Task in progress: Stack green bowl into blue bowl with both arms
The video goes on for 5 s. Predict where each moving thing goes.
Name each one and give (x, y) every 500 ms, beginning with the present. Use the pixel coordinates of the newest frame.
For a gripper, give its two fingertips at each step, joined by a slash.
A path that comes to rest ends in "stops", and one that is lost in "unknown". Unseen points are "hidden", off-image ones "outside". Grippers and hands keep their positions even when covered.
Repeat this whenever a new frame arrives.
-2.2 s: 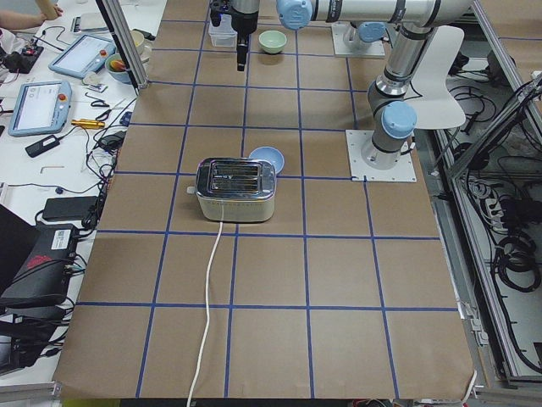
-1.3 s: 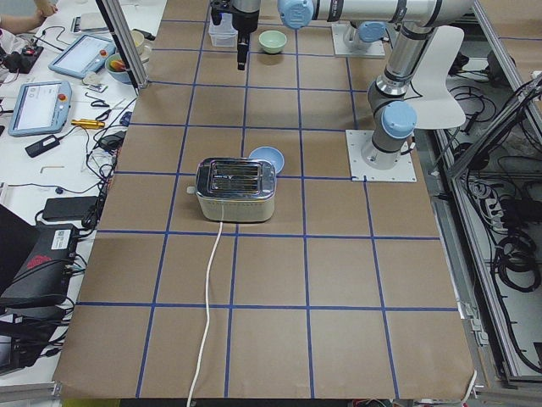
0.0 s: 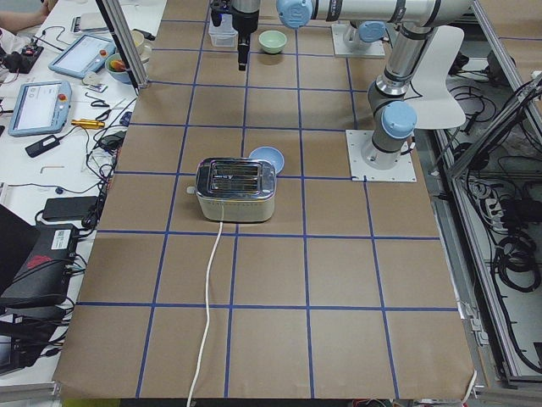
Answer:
blue bowl: (266, 161) (266, 161) (266, 161) (266, 161) (266, 161) (266, 161) (266, 159) (262, 138) (253, 105) (246, 79) (245, 79)
left gripper: (242, 70)/(243, 64) (250, 95)/(251, 88) (258, 119)/(259, 112) (266, 142)/(267, 135) (268, 152)/(269, 144) (270, 154)/(270, 149) (268, 150)/(268, 146) (261, 128)/(261, 125) (251, 94)/(251, 91) (243, 69)/(244, 66) (243, 69)/(243, 66)

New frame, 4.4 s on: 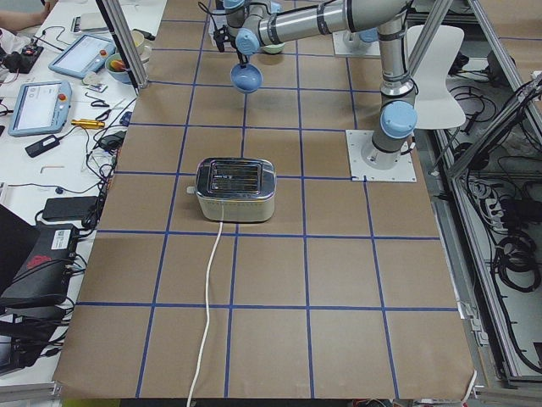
green bowl: (273, 42) (273, 42) (273, 42) (273, 42) (273, 42) (265, 42) (253, 44) (241, 45) (241, 55) (242, 65) (243, 74)
right gripper: (273, 30)/(273, 25) (273, 32)/(273, 27) (273, 34)/(273, 29) (273, 35)/(273, 31) (273, 35)/(273, 32) (265, 35)/(265, 33) (253, 36)/(253, 34) (241, 37)/(241, 35) (240, 43)/(239, 41) (240, 49)/(238, 47) (240, 55)/(237, 53)

